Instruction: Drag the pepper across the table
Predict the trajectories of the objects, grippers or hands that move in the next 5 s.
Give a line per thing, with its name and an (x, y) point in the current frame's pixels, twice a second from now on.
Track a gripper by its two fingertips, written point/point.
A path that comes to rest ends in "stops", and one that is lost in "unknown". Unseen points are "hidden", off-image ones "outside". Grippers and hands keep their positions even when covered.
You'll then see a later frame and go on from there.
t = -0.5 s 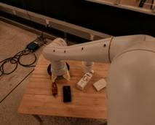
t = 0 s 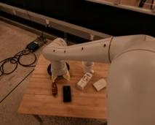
robot's right gripper: (54, 82)/(69, 81) (54, 82)/(69, 81) (54, 82)/(69, 81) (54, 82)/(69, 81) (54, 83)/(69, 81) (53, 89)/(67, 85) (50, 93)/(64, 90) (48, 96)/(61, 92) (47, 96)/(61, 92) (48, 97)/(61, 93) (52, 96)/(57, 94)

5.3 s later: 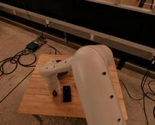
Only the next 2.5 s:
red pepper: (55, 90) (55, 95) (56, 100) (56, 107) (56, 113) (56, 118)
robot's right gripper: (55, 96)/(56, 96) (56, 100)/(57, 100) (57, 106)/(58, 105) (57, 112)/(58, 112) (57, 119)/(58, 119) (56, 124)/(57, 123)

